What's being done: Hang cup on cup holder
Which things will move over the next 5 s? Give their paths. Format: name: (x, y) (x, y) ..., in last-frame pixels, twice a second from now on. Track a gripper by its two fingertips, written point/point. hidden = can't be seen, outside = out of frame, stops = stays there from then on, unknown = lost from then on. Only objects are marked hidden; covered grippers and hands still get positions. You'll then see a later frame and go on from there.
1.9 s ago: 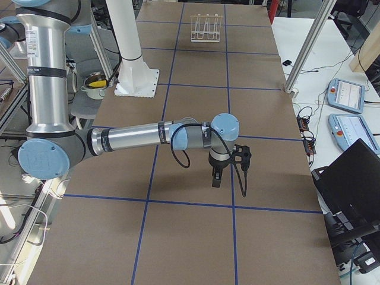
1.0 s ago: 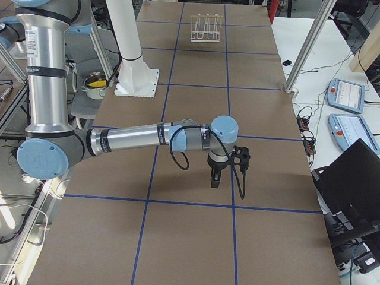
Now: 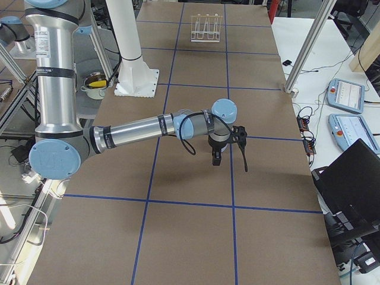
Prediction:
light blue cup: (223, 144) (223, 144) (222, 144) (221, 144) (220, 142) (220, 134) (227, 112) (233, 91) (227, 77) (221, 63) (214, 51)
robot's left gripper: outside/(213, 1) outside/(212, 1) outside/(212, 1) outside/(212, 1) outside/(212, 1) outside/(213, 1) outside/(215, 1) (222, 0)/(222, 2) (224, 8)/(227, 8) (226, 20)/(230, 17) (221, 31)/(226, 25)
robot's right gripper: (214, 145)/(215, 163) (215, 139)/(214, 155) (218, 137)/(218, 153) (218, 140)/(218, 153) (219, 145)/(219, 150) (221, 137)/(221, 138) (226, 114)/(226, 115) (229, 94)/(228, 95) (225, 83)/(225, 84) (218, 72)/(218, 73) (210, 58)/(210, 59)

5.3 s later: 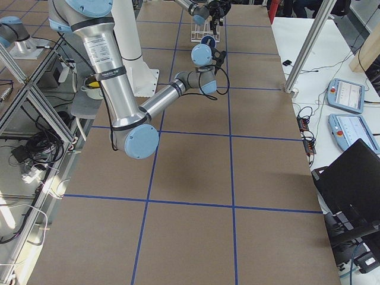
light blue cup: (208, 43) (200, 36) (196, 31) (192, 27) (190, 24) (189, 24) (189, 24) (190, 25) (200, 22) (211, 20) (221, 17)
robot's left gripper: (215, 35)/(220, 27) (206, 33)/(212, 22) (197, 32)/(203, 18) (190, 28)/(197, 14) (186, 29)/(193, 14) (185, 29)/(192, 14) (185, 28)/(191, 15) (185, 28)/(191, 17) (189, 28)/(194, 17) (205, 22)/(208, 11) (217, 17)/(220, 8)
robot's right gripper: (205, 51)/(205, 52) (198, 43)/(198, 43) (192, 36)/(191, 36) (190, 33)/(189, 33) (187, 31)/(187, 32) (186, 31)/(186, 32) (186, 31)/(185, 32) (189, 26)/(185, 38) (196, 28)/(192, 44) (208, 44)/(206, 62) (226, 76)/(227, 94)

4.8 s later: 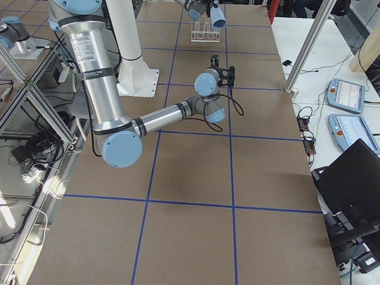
light blue cup: (217, 18) (227, 15) (235, 13) (227, 12) (219, 11) (218, 12) (218, 14) (218, 15) (218, 16) (218, 18) (217, 21)
robot's left gripper: (213, 19)/(215, 9) (224, 14)/(227, 8) (230, 11)/(232, 9) (222, 6)/(223, 8) (215, 5)/(215, 9) (216, 6)/(216, 10) (216, 8)/(216, 11) (216, 9)/(216, 13) (216, 11)/(216, 14) (217, 13)/(217, 16) (216, 15)/(217, 19)
robot's right gripper: (218, 62)/(218, 80) (234, 98)/(237, 115) (239, 127)/(246, 145) (241, 142)/(250, 159) (240, 150)/(248, 168) (237, 152)/(246, 170) (233, 153)/(241, 170) (228, 147)/(235, 164) (226, 144)/(233, 162) stops

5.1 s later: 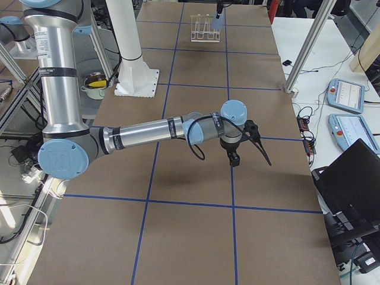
light blue cup: (217, 21) (216, 23) (215, 25) (215, 27) (215, 28) stops
robot's left gripper: (216, 16)/(216, 19) (215, 18)/(215, 21) (214, 19)/(214, 22) (214, 18)/(214, 22) (215, 14)/(214, 18) outside/(217, 3) outside/(215, 2) outside/(216, 1) outside/(216, 1) outside/(216, 3) outside/(219, 3)
robot's right gripper: (224, 146)/(232, 163) (224, 145)/(232, 163) (225, 145)/(232, 163) (225, 145)/(232, 163) (226, 145)/(234, 162) (227, 152)/(236, 169) (221, 151)/(229, 169) (215, 158)/(220, 177) (218, 160)/(223, 180) stops

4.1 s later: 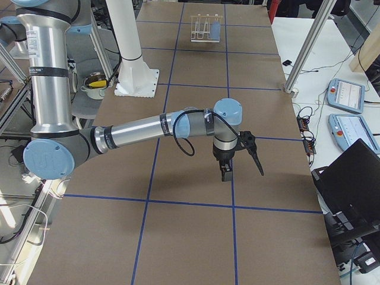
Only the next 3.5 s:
robot's right gripper: (219, 160)/(225, 179) (218, 161)/(223, 179) (216, 162)/(222, 180) (215, 161)/(221, 179) (212, 165)/(217, 184) (209, 169)/(213, 189) (207, 173)/(210, 192) (207, 172)/(210, 191)

